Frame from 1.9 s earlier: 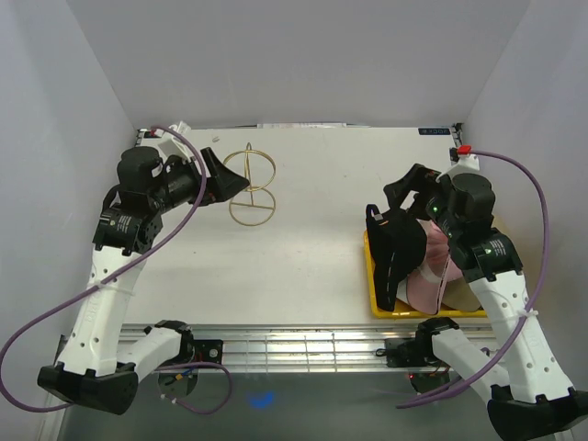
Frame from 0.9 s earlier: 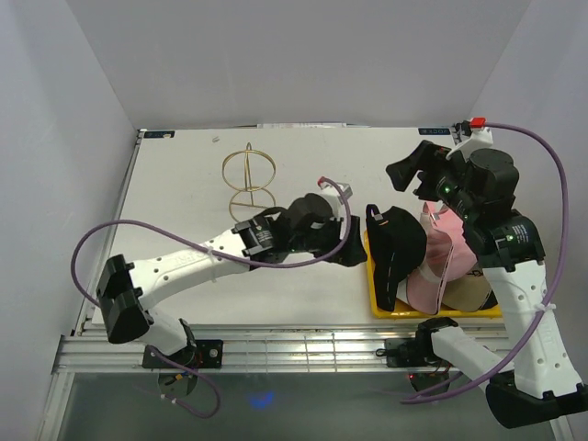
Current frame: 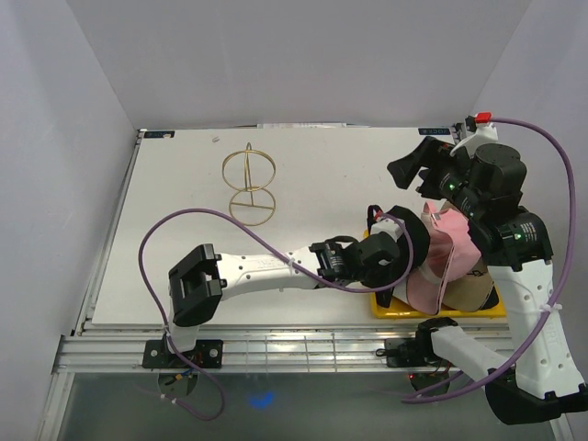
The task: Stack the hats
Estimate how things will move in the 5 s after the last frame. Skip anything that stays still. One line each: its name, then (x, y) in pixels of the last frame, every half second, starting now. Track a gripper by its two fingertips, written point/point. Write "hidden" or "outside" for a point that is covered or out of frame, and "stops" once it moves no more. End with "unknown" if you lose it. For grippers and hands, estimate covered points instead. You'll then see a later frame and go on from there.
black cap: (398, 250) (401, 239) (331, 148) (292, 144) (253, 142) (240, 147) (243, 163) (244, 169) (244, 175) (243, 179) (242, 180)
robot's left gripper: (391, 281)/(392, 281) (395, 267)/(395, 267) (333, 179)/(333, 179) (264, 139)/(264, 139) (245, 158)/(245, 158) (229, 167)/(229, 167) (233, 180)/(233, 180) (231, 191)/(231, 191) (232, 199)/(232, 199) (231, 209)/(229, 204) (230, 216)/(225, 206)
robot's right gripper: (390, 164)/(419, 171) (389, 165)/(417, 172) (388, 163)/(416, 170) (384, 163)/(411, 170) (379, 170)/(405, 177) (377, 173)/(402, 180) (375, 176)/(400, 183) (373, 180)/(399, 187) stops

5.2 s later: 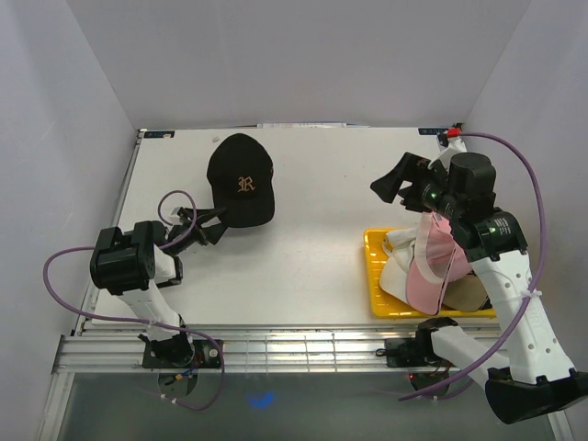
robot's left gripper: (231, 220)/(225, 208) (232, 225)/(224, 211) (230, 230)/(223, 216) (227, 226)/(222, 213) (258, 205)/(264, 196) (362, 238)/(379, 237) (424, 272)/(445, 280) (426, 274)/(447, 284) (434, 286)/(456, 299) (445, 276)/(467, 291) (438, 290)/(454, 302)
robot's right gripper: (372, 184)/(398, 191) (372, 187)/(397, 193) (372, 189)/(397, 195) (370, 192)/(396, 197) (372, 186)/(399, 191) (396, 165)/(424, 168) (426, 168)/(453, 169) (424, 173)/(451, 174) (424, 175)/(451, 176) (429, 180)/(456, 180) (428, 185)/(455, 184)

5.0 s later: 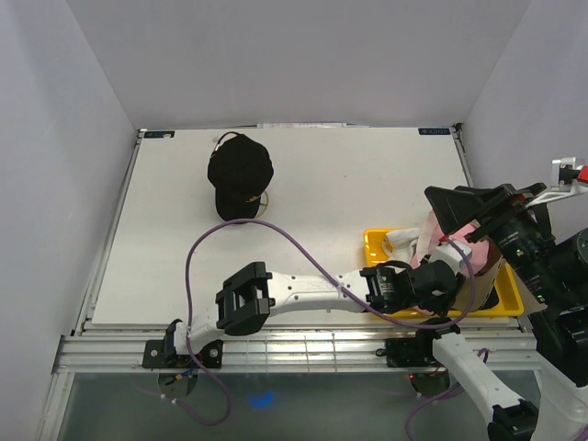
pink cap: (447, 258) (446, 250) (417, 214) (341, 137) (266, 81) (257, 98) (250, 113) (243, 125) (244, 141) (244, 158) (240, 173)
robot's left gripper: (437, 290)/(453, 301) (437, 289)/(437, 289) (419, 250)/(419, 250) (334, 150)/(334, 150) (264, 101)/(264, 101) (245, 115)/(245, 115) (236, 136)/(236, 136) (232, 148)/(232, 148) (235, 165)/(235, 165) (244, 185)/(244, 185) (233, 195)/(233, 195)
robot's right gripper: (428, 185)/(455, 184) (428, 185)/(456, 184) (430, 185)/(457, 184) (408, 171)/(432, 172) (337, 141)/(350, 156) (276, 140)/(288, 157) (268, 144)/(279, 159) (267, 155)/(276, 166) (267, 172)/(277, 181) (271, 175)/(281, 183) (273, 179)/(284, 186)

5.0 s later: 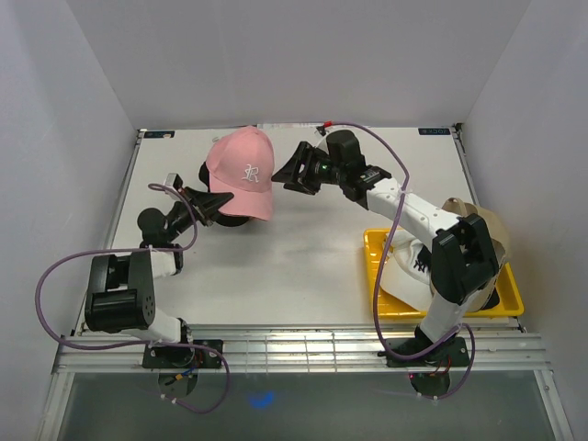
pink cap: (241, 173) (235, 178) (234, 183) (232, 187) stops
robot's left gripper: (233, 195)/(233, 195) (227, 205)/(227, 205) (226, 213)/(226, 213) (227, 219)/(225, 215) (233, 231)/(226, 216) (232, 237)/(229, 223) (233, 242)/(232, 234) (233, 241)/(232, 233) (221, 219)/(221, 219) (195, 199)/(200, 186) (187, 167)/(195, 154)
robot's right gripper: (273, 178)/(284, 185) (276, 184)/(289, 191) (279, 188)/(292, 193) (282, 192)/(297, 196) (279, 188)/(298, 192) (276, 182)/(296, 185) (261, 176)/(283, 176) (258, 177)/(281, 175) (257, 174)/(280, 172) (248, 170)/(272, 167) (254, 159)/(278, 158)

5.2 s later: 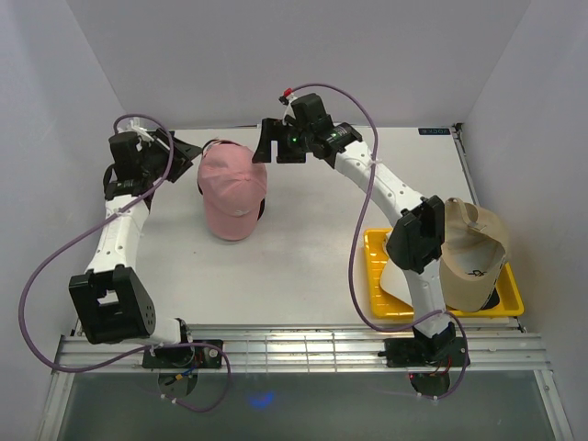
pink cap: (232, 189) (232, 189) (232, 189) (232, 189) (232, 189) (233, 190) (234, 191) (235, 192) (235, 186) (235, 180) (238, 175)
robot's left gripper: (191, 162)/(200, 149) (196, 160)/(207, 150) (197, 165)/(207, 155) (197, 165)/(207, 155) (198, 166)/(207, 157) (199, 168)/(207, 160) (199, 168)/(207, 160) (198, 172)/(208, 161) (194, 178)/(205, 163) (191, 182)/(202, 166) (196, 192)/(204, 178)
robot's right gripper: (254, 160)/(277, 160) (262, 170)/(284, 170) (235, 166)/(259, 161) (237, 178)/(262, 173) (236, 178)/(256, 173) (236, 180)/(252, 177) (241, 178)/(245, 177) (241, 173)/(245, 173) (242, 168)/(245, 167) (241, 155)/(245, 155) (244, 153)/(248, 152)

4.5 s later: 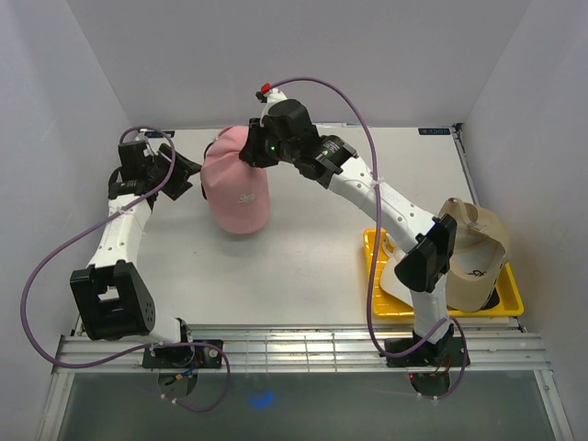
black cap: (234, 184) (235, 183) (236, 183) (235, 183) (234, 184) (233, 185) (229, 183) (227, 174) (229, 176) stops
pink cap: (235, 179) (238, 175) (240, 168) (244, 167) (249, 167) (254, 164) (259, 163) (260, 164) (250, 165) (240, 167) (238, 169)
robot's left gripper: (191, 183)/(202, 167) (197, 192)/(205, 178) (202, 177)/(202, 177) (200, 163)/(200, 163) (195, 177)/(203, 161) (205, 201)/(214, 182) (208, 186)/(210, 181) (205, 175)/(207, 169) (204, 181)/(211, 164) (196, 181)/(208, 157) (182, 172)/(194, 146)
robot's right gripper: (241, 155)/(245, 155) (244, 153)/(248, 152) (248, 145)/(252, 145) (252, 141)/(256, 140) (256, 145)/(260, 144) (261, 142)/(265, 141) (266, 141)/(270, 140) (268, 144)/(272, 142) (260, 146)/(264, 144) (242, 146)/(245, 144) (236, 154)/(239, 152)

